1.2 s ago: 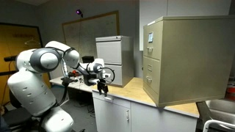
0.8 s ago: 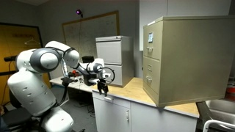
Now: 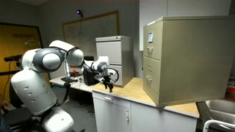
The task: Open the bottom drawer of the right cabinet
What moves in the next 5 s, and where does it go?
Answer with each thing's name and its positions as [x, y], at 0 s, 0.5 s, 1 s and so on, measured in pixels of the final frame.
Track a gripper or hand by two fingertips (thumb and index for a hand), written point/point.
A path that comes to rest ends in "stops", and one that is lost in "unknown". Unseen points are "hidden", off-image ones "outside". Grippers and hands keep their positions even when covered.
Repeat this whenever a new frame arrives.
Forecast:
human hand: [8, 105]/[7, 108] [13, 103]/[12, 106] [17, 101]/[16, 104] [19, 101]/[18, 105] [20, 102]/[19, 105] [21, 103]/[19, 106] [21, 103]/[19, 107] [17, 105]/[16, 108] [12, 105]/[11, 108] [8, 105]/[6, 108] outside
gripper: [111, 92]/[107, 89] [121, 83]/[118, 79] [130, 78]/[129, 73] [138, 78]/[139, 72] [144, 82]/[147, 75] [144, 84]/[148, 78] [146, 82]/[148, 78] [147, 81]/[148, 79] [147, 80]/[148, 79] [147, 79]/[147, 79] [142, 80]/[142, 80]

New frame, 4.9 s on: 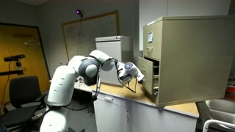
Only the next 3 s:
olive metal file drawer: [148, 76] [145, 77] [142, 78] [138, 79] [136, 80] [134, 80] [134, 81]
gripper: [143, 80]/[143, 80] [135, 81]/[135, 80] [127, 82]/[127, 81] [119, 83]/[119, 82] [111, 89]/[112, 83] [109, 90]/[111, 83] [107, 90]/[109, 83]

